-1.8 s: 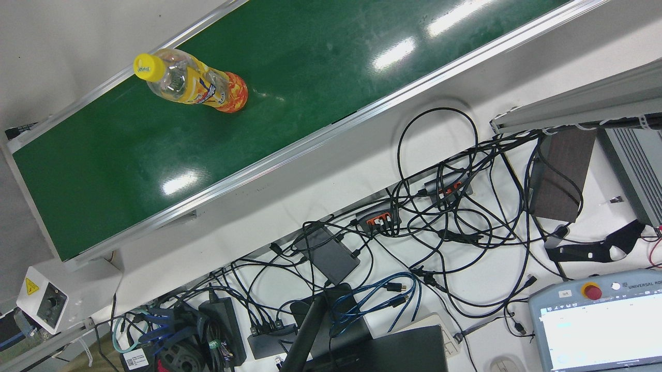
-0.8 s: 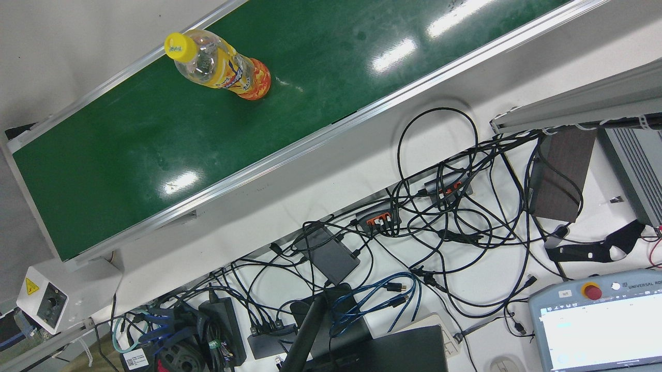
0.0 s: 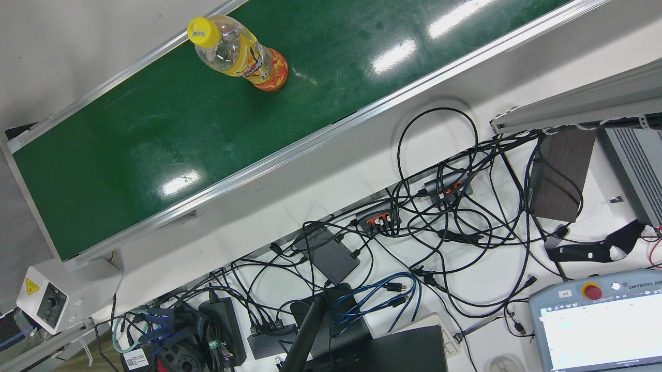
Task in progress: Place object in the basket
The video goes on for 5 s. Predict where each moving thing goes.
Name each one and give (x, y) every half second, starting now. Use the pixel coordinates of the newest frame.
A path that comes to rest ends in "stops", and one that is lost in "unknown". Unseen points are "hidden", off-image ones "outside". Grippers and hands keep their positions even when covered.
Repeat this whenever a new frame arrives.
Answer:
iced tea bottle with yellow cap: (242, 55) (254, 48) (265, 41) (277, 33) (289, 27) (303, 19) (317, 11) (331, 6) (346, 2) (360, 0) (374, 0)

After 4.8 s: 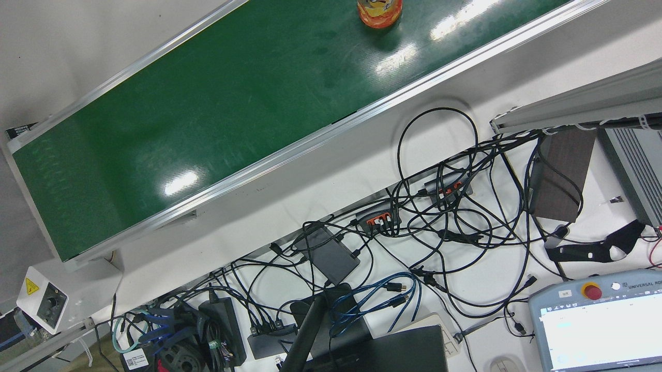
iced tea bottle with yellow cap: (369, 0) (382, 0) (396, 0) (410, 0) (419, 0) hidden hidden hidden hidden hidden hidden

